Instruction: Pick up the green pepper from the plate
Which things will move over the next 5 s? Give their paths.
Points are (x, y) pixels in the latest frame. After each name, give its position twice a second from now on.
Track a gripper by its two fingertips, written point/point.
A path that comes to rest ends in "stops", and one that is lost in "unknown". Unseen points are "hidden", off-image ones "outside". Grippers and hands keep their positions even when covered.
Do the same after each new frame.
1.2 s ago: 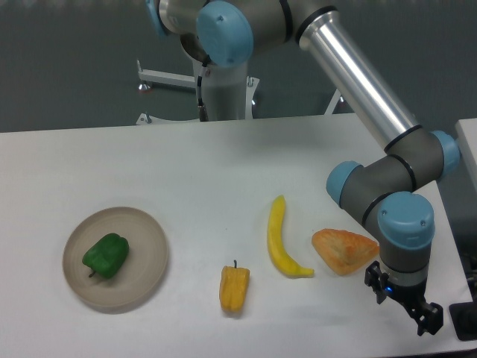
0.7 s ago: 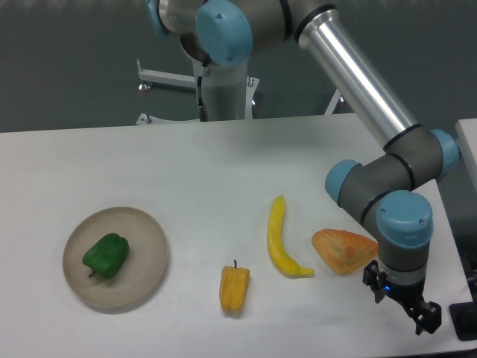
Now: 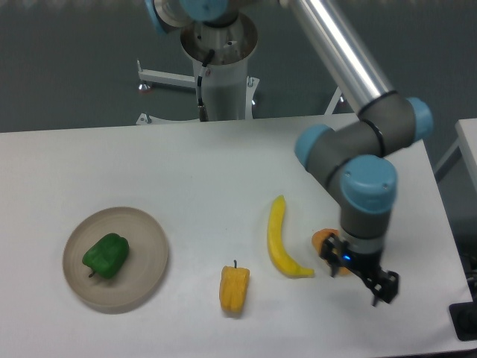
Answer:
green pepper: (106, 255) (106, 255) (106, 255) (106, 255) (106, 255) (106, 255) (106, 255) (105, 257) (103, 259) (158, 265) (240, 264)
gripper: (377, 302)/(339, 275) (306, 258)/(266, 239) (221, 248)/(179, 236) (166, 244)/(126, 230) (143, 242)/(106, 226) (134, 247)/(98, 231) (131, 251)/(96, 234) (125, 251)/(102, 240) (120, 250)/(104, 243) (162, 258)/(146, 250) (260, 257)/(246, 250)

